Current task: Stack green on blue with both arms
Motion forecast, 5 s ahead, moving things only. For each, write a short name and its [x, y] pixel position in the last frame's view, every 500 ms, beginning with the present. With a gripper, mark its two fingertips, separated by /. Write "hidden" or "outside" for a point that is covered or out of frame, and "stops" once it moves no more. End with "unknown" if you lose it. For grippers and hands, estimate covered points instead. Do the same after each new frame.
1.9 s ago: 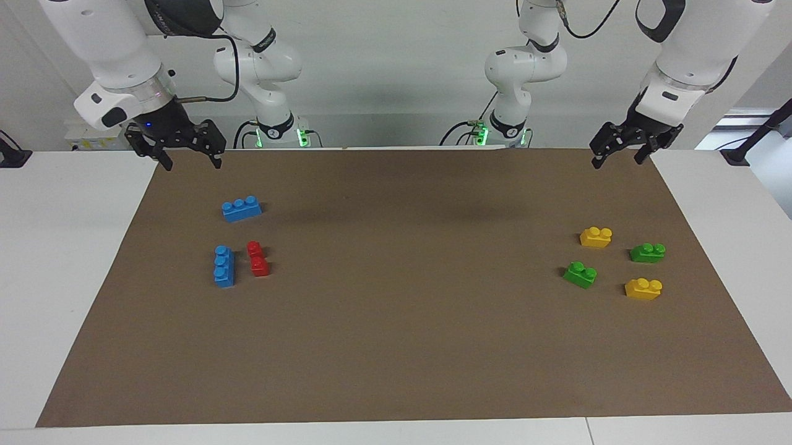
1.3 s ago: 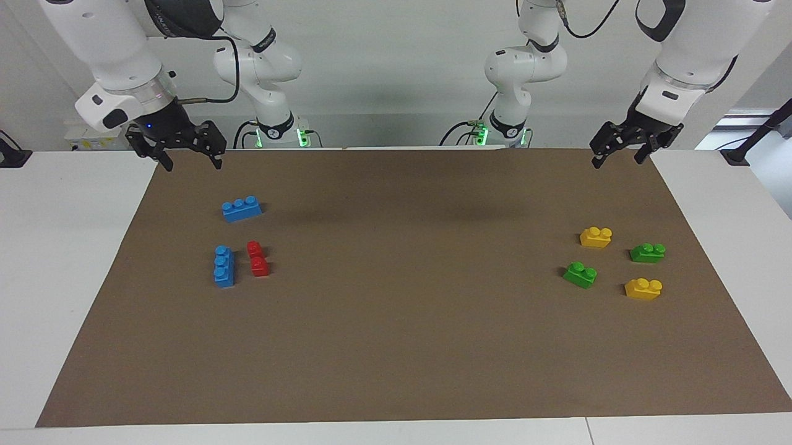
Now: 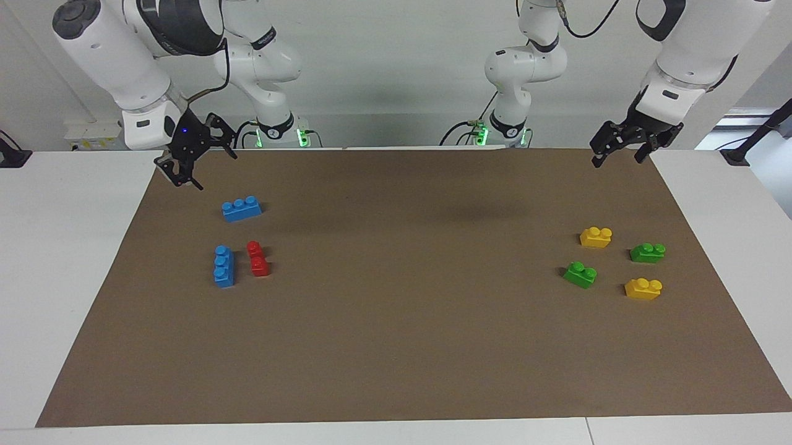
robot's left gripper: [599, 163]/[638, 159] [599, 164]/[638, 159] [599, 174]/[633, 163] [603, 191]/[626, 174] [599, 205]/[616, 185] [598, 219]/[611, 198] [595, 243]/[604, 219] [593, 254]/[601, 229] [598, 269]/[603, 244] [595, 287]/[600, 260] [590, 289]/[596, 263]
robot's right gripper: [201, 186]/[232, 158] [198, 198]/[218, 166] [200, 209]/[210, 178] [204, 211]/[210, 183] [215, 220]/[219, 193] [219, 225]/[224, 199] [227, 229]/[231, 204] [233, 230]/[237, 205] [239, 225]/[241, 213] [245, 223]/[246, 214] [241, 205]/[243, 195]

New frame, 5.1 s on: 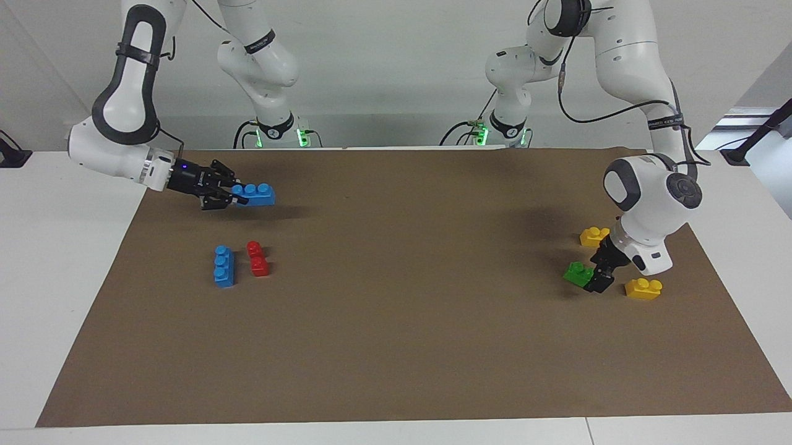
blue toy brick: [254, 195] [295, 209] [334, 222] [365, 239] [381, 252] [385, 257] [390, 256] stops
green toy brick: [580, 274] [580, 274] [579, 274] [581, 268] [564, 248] [522, 230] [475, 218] [432, 209] [413, 219] [405, 230] [399, 239]
robot's left gripper: [590, 290]/[596, 263] [591, 290]/[594, 270] [591, 287]/[592, 278] [592, 285]/[594, 275] [585, 259]/[586, 248] [535, 242]/[536, 231] [478, 227]/[479, 216] [446, 219]/[447, 209] [423, 230]/[424, 220] [417, 244]/[418, 234] [412, 250]/[413, 240]
robot's right gripper: [249, 202]/[250, 191] [290, 216]/[291, 205] [328, 228]/[331, 217] [358, 244]/[361, 233] [375, 259]/[378, 248] [380, 260]/[382, 249] [385, 259]/[387, 249] stops

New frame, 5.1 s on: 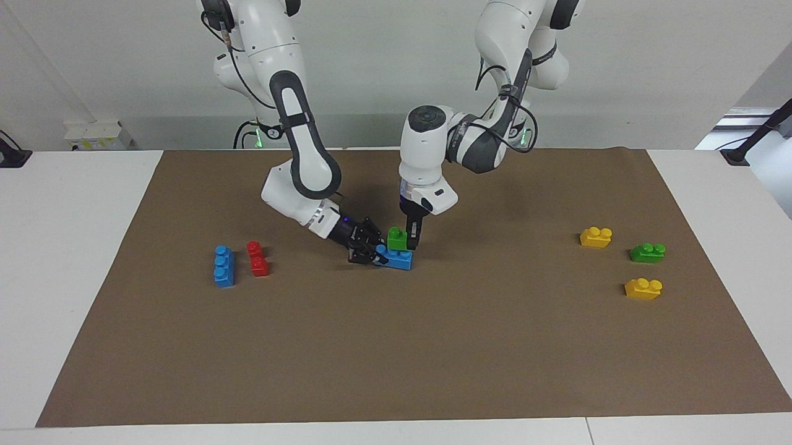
robot's left gripper: [411, 250]/[412, 240] [407, 252]/[408, 242] [410, 255]/[411, 245] [410, 259]/[411, 250] [418, 266]/[420, 240] [441, 258]/[440, 231] [470, 255]/[469, 227] [503, 251]/[503, 222] [527, 240]/[530, 211] [557, 221]/[565, 194] [576, 206]/[598, 185]
robot's right gripper: [387, 262]/[390, 252] [387, 262]/[390, 252] [387, 262]/[390, 252] [388, 262]/[390, 252] [388, 262]/[390, 252] [382, 268]/[389, 244] [384, 267]/[393, 240] [389, 256]/[399, 229] [389, 252]/[397, 224] [345, 263]/[354, 231] [267, 269]/[285, 236]

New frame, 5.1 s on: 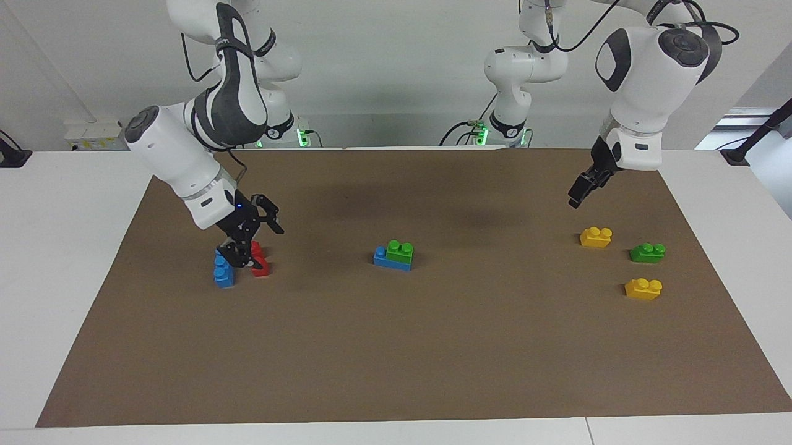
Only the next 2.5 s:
robot's left gripper: [576, 204]/[600, 185] [578, 195]/[612, 185] [588, 181]/[625, 174] [589, 171]/[629, 167] [589, 169]/[628, 165] [595, 168]/[634, 164]
robot's right gripper: [261, 267]/[280, 235] [230, 227]/[262, 201] [223, 184]/[261, 169] [196, 178]/[236, 169] [175, 187]/[219, 181] [175, 191]/[220, 187]

